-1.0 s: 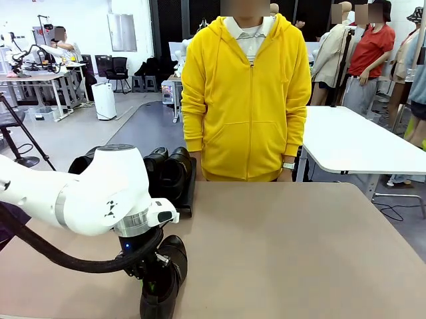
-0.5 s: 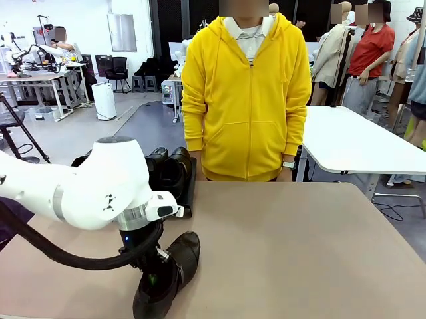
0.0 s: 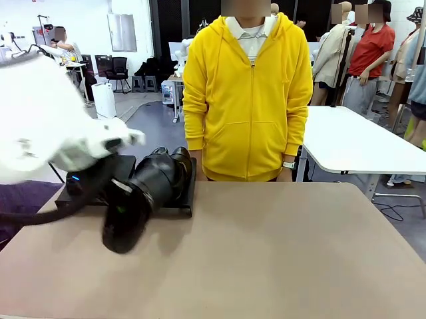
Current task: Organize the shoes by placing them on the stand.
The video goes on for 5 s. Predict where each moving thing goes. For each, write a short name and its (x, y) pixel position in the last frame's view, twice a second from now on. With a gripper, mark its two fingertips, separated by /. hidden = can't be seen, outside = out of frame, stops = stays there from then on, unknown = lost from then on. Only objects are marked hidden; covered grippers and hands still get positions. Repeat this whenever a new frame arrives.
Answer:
black leather shoe: (138, 201) (63, 169) (67, 170) (81, 159) (93, 151) (100, 157) (108, 163) (111, 167) (111, 170) stops
robot's left gripper: (127, 214)/(126, 214) (48, 180)/(46, 180) (54, 180)/(52, 180) (61, 173)/(59, 173) (86, 158)/(85, 158) (102, 163)/(100, 163) (102, 168)/(100, 168) (102, 173)/(101, 173) (108, 170)/(98, 171) (110, 158)/(88, 159) (79, 156)/(55, 155)

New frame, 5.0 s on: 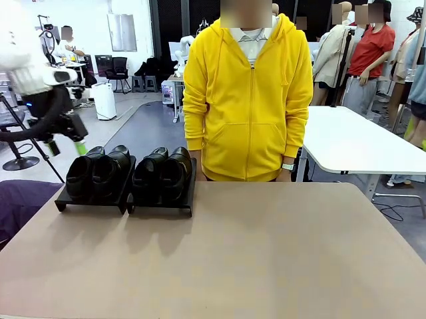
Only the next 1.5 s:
robot's left gripper: (79, 156)/(55, 155) (36, 192)/(16, 205) outside outside

